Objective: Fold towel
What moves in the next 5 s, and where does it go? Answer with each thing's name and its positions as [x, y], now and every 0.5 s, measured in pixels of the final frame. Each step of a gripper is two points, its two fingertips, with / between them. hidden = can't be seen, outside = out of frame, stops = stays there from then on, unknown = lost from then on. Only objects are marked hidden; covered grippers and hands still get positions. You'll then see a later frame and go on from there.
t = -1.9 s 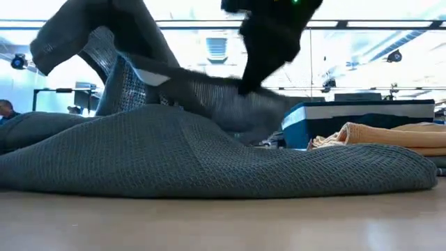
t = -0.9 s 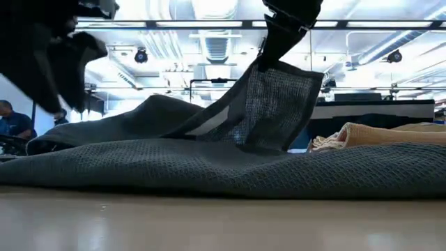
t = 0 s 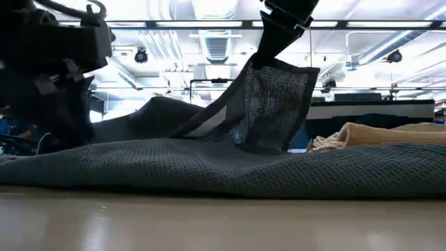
dark gray waffle towel: [220, 152] [220, 152] [220, 152] [217, 135] [214, 118] [213, 117] [213, 138] [215, 155] [220, 161] [216, 166] [216, 166]
left gripper: [78, 151]/[93, 141] [71, 155]/[88, 148] [68, 155]/[85, 146] outside outside outside outside [127, 93]/[131, 91] [119, 100]/[125, 97] [116, 128]/[122, 126] [133, 136]/[140, 134]
right gripper: [253, 68]/[259, 68] [253, 68]/[259, 68] [253, 68]/[259, 68] outside outside outside outside [253, 97]/[259, 97] [256, 81]/[264, 84] [242, 106]/[249, 111] [206, 151]/[217, 152]

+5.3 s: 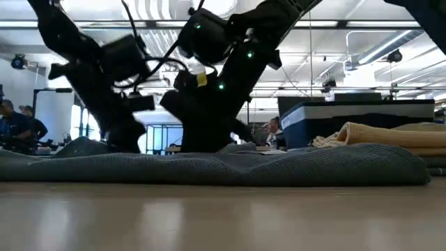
dark gray waffle towel: [216, 166] [211, 166] [206, 167] [202, 167] [202, 167] [241, 167] [251, 167] [249, 163] [247, 157] stops
left gripper: [130, 160]/[139, 158] [134, 145]/[143, 142] [138, 129]/[146, 125] [138, 122]/[145, 118] [119, 147]/[129, 144] [124, 142]/[132, 140] [88, 122]/[106, 102] outside outside outside outside
right gripper: [187, 163]/[202, 165] [188, 121]/[202, 125] [190, 79]/[201, 85] [200, 56]/[210, 62] [245, 105]/[259, 109] [271, 79]/[282, 82] [277, 65]/[287, 68] outside outside outside outside

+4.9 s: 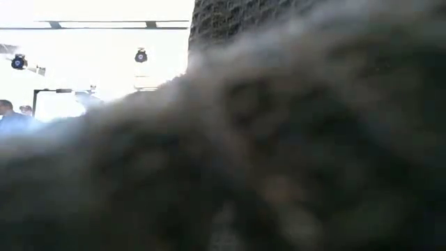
dark gray waffle towel: [247, 157] [244, 157] [227, 168] [223, 166] [223, 160] [223, 163] [223, 170] [223, 176] [223, 183] [223, 161] [223, 125]
right gripper: outside [254, 119]/[293, 119] [321, 155]/[413, 155] [328, 154]/[427, 156] [324, 146]/[415, 150] [316, 149]/[409, 153] [291, 156]/[390, 159] [324, 171]/[445, 171] [336, 182]/[423, 185] [373, 181]/[394, 185] outside

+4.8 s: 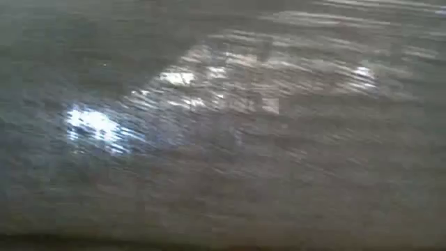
dark gray waffle towel: [223, 125] [223, 125] [223, 118] [206, 129] [182, 140] [167, 146] [166, 149] [166, 151] [166, 152] [170, 164] [171, 167]
left gripper: outside outside outside outside outside [52, 92]/[58, 89] [67, 104]/[72, 100] [72, 109]/[77, 105] [75, 114]/[80, 110] [72, 114]/[86, 111] [79, 125]/[87, 122]
right gripper: outside outside outside [300, 28]/[307, 29] [277, 76]/[283, 77] [257, 118]/[263, 118] [253, 129]/[258, 129] [251, 132]/[256, 132] [253, 132]/[258, 132] [251, 134]/[256, 136] [261, 123]/[267, 126]

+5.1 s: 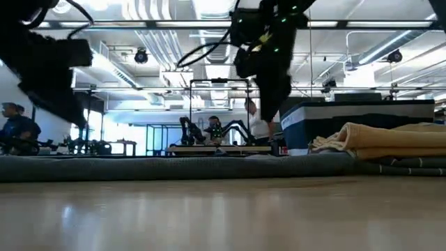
dark gray waffle towel: [171, 167] [184, 173] [196, 178] [209, 184] [209, 184] [209, 184] [209, 184] [209, 184] [208, 185] [213, 188] [213, 122]
right gripper: [263, 121]/[270, 123] [285, 112]/[305, 104] [307, 103]/[340, 86] [328, 94]/[375, 67] [341, 145]/[415, 142] [349, 163]/[414, 174] [371, 183]/[436, 201] [375, 183]/[424, 200] [383, 187]/[403, 197] [429, 164]/[445, 169] [433, 82]/[445, 87]

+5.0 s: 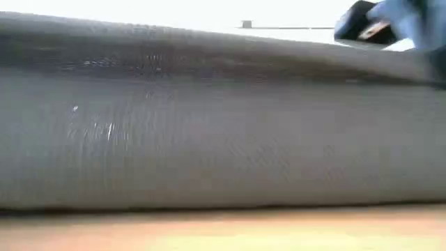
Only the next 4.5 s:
dark gray waffle towel: [213, 122] [199, 149] [192, 166] [194, 169] [195, 169] [195, 170] [199, 172] [204, 173] [206, 174] [216, 178]
left gripper: outside outside outside [7, 120]/[24, 110] [4, 143]/[17, 134] outside outside [25, 103]/[33, 98] [1, 164]/[11, 155] outside
right gripper: [433, 82]/[445, 87] [353, 125]/[362, 128] [302, 151]/[310, 153] [295, 140]/[301, 143] [278, 146]/[285, 152] [274, 163]/[286, 169] [255, 147]/[265, 155] [216, 111]/[221, 125] [261, 160]/[272, 169] [279, 172]/[293, 179]

